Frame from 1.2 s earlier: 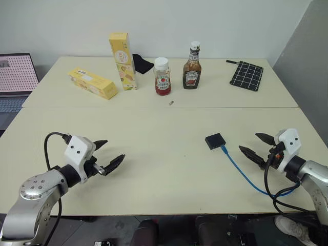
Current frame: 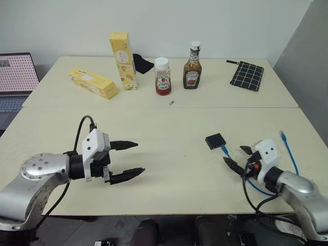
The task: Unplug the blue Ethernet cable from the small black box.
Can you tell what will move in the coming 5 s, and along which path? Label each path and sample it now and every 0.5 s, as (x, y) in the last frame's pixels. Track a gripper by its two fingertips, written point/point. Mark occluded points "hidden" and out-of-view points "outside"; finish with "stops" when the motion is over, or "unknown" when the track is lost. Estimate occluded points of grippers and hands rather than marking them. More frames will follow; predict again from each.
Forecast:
small black box: (215, 141) (215, 141) (208, 139) (192, 138) (164, 140) (157, 144) (155, 147) (155, 148) (156, 150) (156, 151) (154, 155)
blue Ethernet cable: (265, 169) (265, 169) (262, 165) (252, 158) (234, 149) (229, 148) (228, 149) (227, 150) (229, 150) stops
left gripper: (138, 145)/(145, 169) (144, 146)/(150, 171) (143, 144)/(150, 167) (144, 140)/(153, 160) (150, 137)/(159, 151) (154, 141)/(158, 149) (156, 146)/(158, 152) (156, 148)/(157, 153) (157, 150)/(157, 155) (157, 151)/(157, 156) (154, 155)/(155, 160)
right gripper: (239, 147)/(223, 157) (229, 146)/(214, 152) (219, 141)/(212, 145) (202, 136)/(201, 139) (174, 131)/(175, 136) (167, 134)/(169, 139) (172, 137)/(173, 146) (175, 137)/(176, 151) (169, 138)/(168, 151) (169, 139)/(167, 149) (174, 141)/(173, 148)

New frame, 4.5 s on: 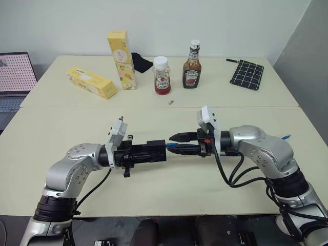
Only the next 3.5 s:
small black box: (156, 151) (154, 155) (151, 159) (143, 152) (120, 135) (93, 122) (95, 128) (94, 129)
blue Ethernet cable: (229, 151) (230, 151) (231, 151) (237, 147) (242, 145) stops
left gripper: (157, 151)/(157, 156) (154, 155)/(155, 160) (151, 159)/(152, 164) (145, 152)/(146, 157) (120, 133)/(125, 137) (92, 119)/(101, 122) (92, 134)/(104, 137) (85, 149)/(102, 157)
right gripper: (169, 139)/(167, 149) (174, 141)/(173, 148) (180, 143)/(180, 147) (192, 128)/(188, 132) (185, 116)/(178, 127) (163, 113)/(157, 130) (169, 117)/(162, 133) (188, 121)/(180, 136)

